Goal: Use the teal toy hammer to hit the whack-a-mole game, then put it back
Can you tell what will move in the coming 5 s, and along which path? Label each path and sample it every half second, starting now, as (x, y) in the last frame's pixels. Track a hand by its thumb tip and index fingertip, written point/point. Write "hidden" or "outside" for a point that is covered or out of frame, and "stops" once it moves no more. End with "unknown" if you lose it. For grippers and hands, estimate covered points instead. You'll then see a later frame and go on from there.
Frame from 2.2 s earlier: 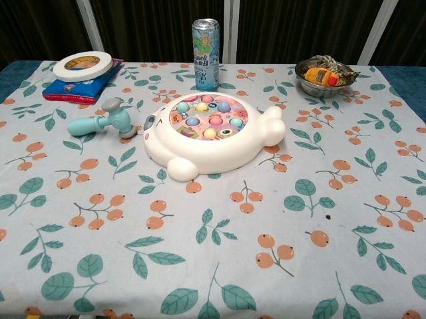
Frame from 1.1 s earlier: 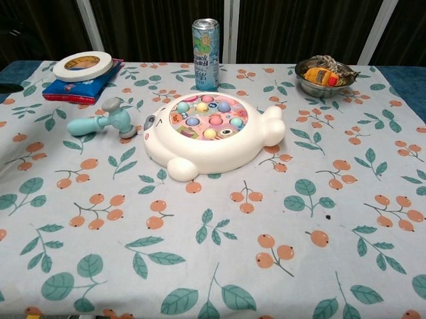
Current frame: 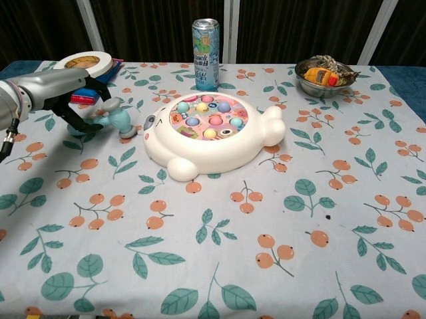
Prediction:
teal toy hammer: (106, 122) (106, 122) (106, 122) (106, 122) (107, 120) (95, 93) (111, 78) (138, 80) (163, 85) (173, 91) (181, 97)
robot hand: (103, 126)/(110, 106) (107, 128)/(113, 106) (111, 128)/(116, 106) (111, 126)/(113, 108) (113, 124)/(112, 110) (104, 98)/(104, 81) (118, 84)/(120, 67) (145, 87)/(148, 70) (171, 93)/(175, 77) (182, 97)/(187, 83) (190, 103)/(196, 88)

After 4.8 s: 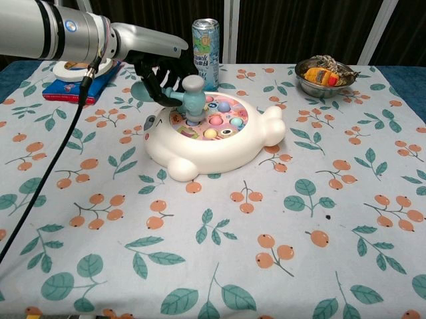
teal toy hammer: (172, 98) (194, 95) (197, 98) (150, 86) (107, 101) (104, 111) (106, 113) (104, 120) (100, 126) stops
robot hand: (182, 104)/(187, 89) (202, 101)/(209, 86) (206, 105)/(212, 90) (160, 93)/(162, 77) (116, 108)/(117, 93) (108, 121)/(115, 105) (105, 127)/(117, 108) (100, 131)/(114, 110) (96, 133)/(111, 111) (95, 131)/(114, 110) (95, 127)/(116, 108)

